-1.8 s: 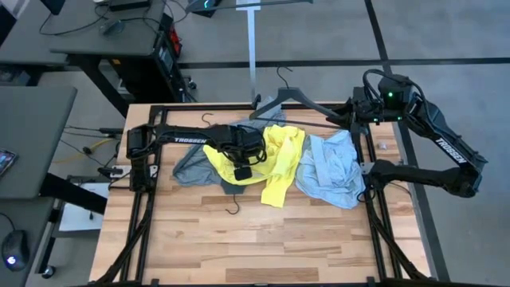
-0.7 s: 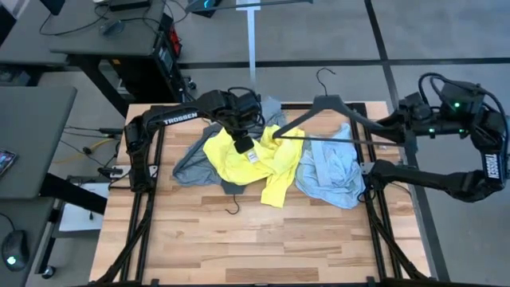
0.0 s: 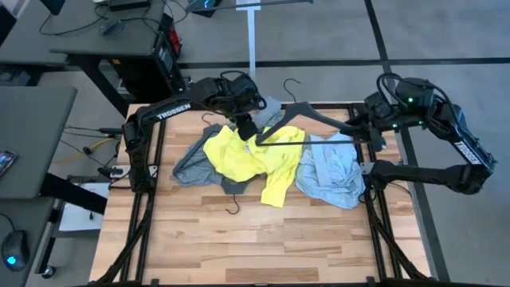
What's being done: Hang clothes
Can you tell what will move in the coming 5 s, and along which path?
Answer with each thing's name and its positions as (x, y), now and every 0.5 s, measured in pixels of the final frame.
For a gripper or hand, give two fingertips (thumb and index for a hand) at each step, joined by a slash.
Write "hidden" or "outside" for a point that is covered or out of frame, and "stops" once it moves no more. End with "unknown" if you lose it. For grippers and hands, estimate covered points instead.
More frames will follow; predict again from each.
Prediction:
yellow shirt: (260, 158) (259, 157) (259, 156) (258, 153) (258, 150) (254, 140) (255, 135) (257, 132) (255, 133) (252, 132) (249, 133)
dark gray hanger: (305, 126) (295, 124) (286, 122) (275, 120) (266, 114) (255, 105) (250, 100) (246, 96) (245, 98) (243, 97) (238, 95)
robot's left gripper: (251, 124)/(251, 124) (245, 117)/(245, 117) (240, 118)/(240, 118) (245, 114)/(245, 114) (243, 99)/(243, 99) (242, 88)/(242, 88) (242, 81)/(242, 81) (245, 81)/(245, 81) (241, 88)/(241, 89) (232, 75)/(234, 81) (226, 69)/(227, 76)
robot's right gripper: (339, 131)/(339, 127) (333, 123)/(333, 119) (318, 117)/(318, 112) (303, 125)/(303, 120) (291, 120)/(292, 115) (280, 115)/(282, 110) (272, 120)/(273, 115) (263, 119)/(265, 115) stops

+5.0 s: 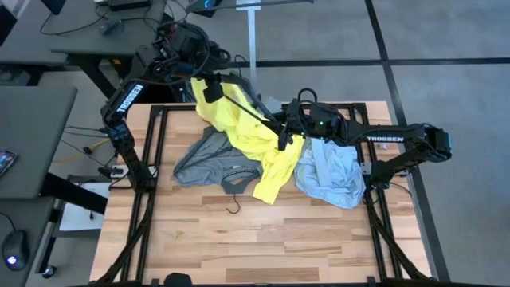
yellow shirt: (249, 133) (249, 133) (249, 134) (249, 134) (249, 134) (250, 135) (248, 136) (244, 137) (241, 137) (239, 138) (235, 137)
dark gray hanger: (238, 95) (237, 94) (235, 93) (234, 94) (234, 95) (235, 97) (237, 104) (237, 110) (238, 110) (238, 107) (233, 100)
human hand: outside outside outside (112, 283)/(131, 268) (115, 283)/(134, 269) (129, 284)/(147, 277) outside outside outside outside outside
robot's left gripper: (226, 69)/(228, 76) (225, 69)/(227, 75) (205, 59)/(208, 64) (191, 62)/(193, 68) (193, 75)/(193, 81) (203, 81)/(204, 86) (224, 94)/(224, 100) (229, 97)/(228, 101) (225, 106)/(225, 107) (220, 102)/(220, 103) (217, 104)/(217, 104)
robot's right gripper: (262, 121)/(264, 117) (262, 118)/(264, 113) (262, 118)/(264, 113) (261, 120)/(263, 116) (261, 120)/(263, 115) (261, 121)/(263, 116) (261, 124)/(262, 120) (260, 124)/(262, 120) (261, 128)/(264, 119) (283, 129)/(285, 116) (303, 124)/(309, 114)

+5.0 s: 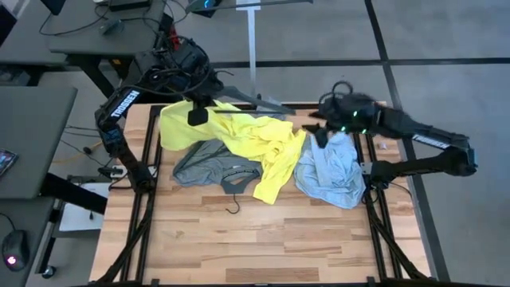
yellow shirt: (235, 138) (234, 137) (236, 138) (236, 136) (235, 133) (235, 130) (238, 129) (242, 124) (246, 120) (249, 116) (245, 121)
dark gray hanger: (233, 100) (234, 92) (237, 87) (238, 87) (233, 86) (224, 84) (222, 86) (229, 86) (236, 84) (241, 81) (242, 91)
robot's left gripper: (217, 104)/(217, 104) (221, 98)/(221, 99) (227, 91)/(227, 92) (226, 92)/(226, 93) (222, 93)/(223, 94) (208, 89)/(208, 89) (207, 96)/(207, 97) (211, 96)/(211, 96) (224, 95)/(224, 96) (225, 84)/(226, 84) (224, 87)/(224, 87)
robot's right gripper: (302, 127)/(308, 117) (270, 133)/(275, 127) (236, 111)/(245, 103) (243, 105)/(254, 98) (257, 103)/(258, 103) (279, 101)/(280, 101) (296, 88)/(296, 88) (298, 80)/(298, 80) (279, 78)/(279, 78) (261, 108)/(261, 108) (272, 115)/(277, 104)

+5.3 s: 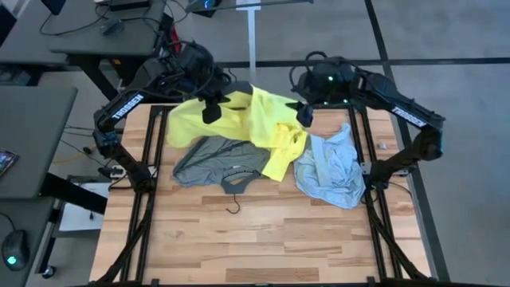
yellow shirt: (243, 124) (243, 124) (245, 115) (243, 114) (240, 118) (239, 124) (241, 128) (238, 129) (237, 130) (235, 131) (233, 134)
dark gray hanger: (243, 97) (243, 96) (241, 80) (242, 80) (241, 86) (236, 104) (235, 103) (234, 102) (231, 101) (225, 101) (219, 103)
robot's left gripper: (230, 99)/(230, 100) (228, 100)/(228, 100) (228, 85)/(228, 86) (228, 86)/(228, 86) (227, 90)/(227, 90) (222, 103)/(222, 103) (226, 105)/(226, 105) (226, 102)/(226, 102) (226, 105)/(226, 105) (219, 103)/(219, 104) (212, 106)/(212, 107)
robot's right gripper: (286, 106)/(291, 93) (281, 114)/(284, 103) (262, 112)/(269, 105) (247, 116)/(255, 108) (253, 105)/(254, 104) (288, 91)/(288, 90) (284, 109)/(284, 109) (287, 120)/(290, 113) (301, 113)/(306, 101) (295, 120)/(298, 110) (309, 106)/(310, 104)

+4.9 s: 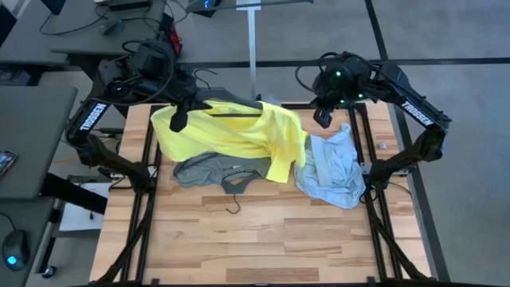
yellow shirt: (233, 134) (234, 134) (237, 133) (237, 132) (244, 125) (257, 126) (236, 157) (229, 170) (231, 168) stops
dark gray hanger: (218, 103) (224, 102) (232, 102) (231, 101) (232, 83) (226, 88) (213, 140) (217, 165) (224, 168) stops
robot's left gripper: (212, 106)/(212, 107) (217, 106)/(217, 107) (224, 106)/(224, 107) (223, 102)/(223, 103) (212, 75)/(214, 83) (205, 73)/(209, 82) (198, 78)/(203, 85) (199, 93)/(204, 101) (196, 108)/(201, 115) (197, 135)/(203, 140) (198, 137)/(203, 142)
robot's right gripper: (310, 106)/(310, 106) (292, 106)/(294, 96) (272, 116)/(275, 105) (278, 115)/(278, 113) (279, 96)/(279, 94) (272, 98)/(273, 96) (246, 140)/(245, 140) (248, 162)/(249, 160) (264, 133)/(263, 125) (278, 124)/(278, 113) (280, 128)/(280, 118)

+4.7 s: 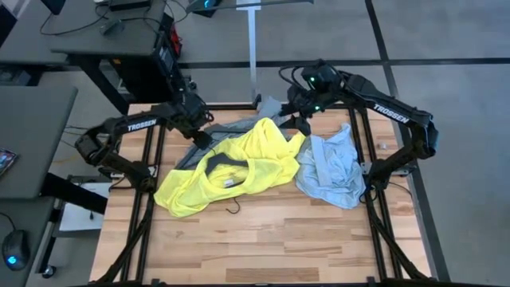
dark gray hanger: (214, 142) (213, 141) (210, 131) (224, 117) (228, 139) (218, 161) (214, 167) stops
robot's left gripper: (198, 136)/(203, 141) (200, 141)/(204, 145) (198, 135)/(200, 136) (190, 94)/(192, 96) (206, 133)/(207, 136) (198, 151)/(201, 157) (216, 130)/(219, 137) (218, 128)/(222, 136) (220, 128)/(223, 135) (220, 127)/(223, 135) (229, 120)/(233, 127)
robot's right gripper: (279, 127)/(279, 117) (280, 128)/(280, 118) (280, 129)/(281, 119) (288, 120)/(288, 109) (307, 107)/(309, 97) (317, 116)/(323, 107) (318, 150)/(326, 144) (310, 156)/(319, 152) (316, 160)/(318, 159) (317, 150)/(317, 150) (312, 132)/(312, 132)

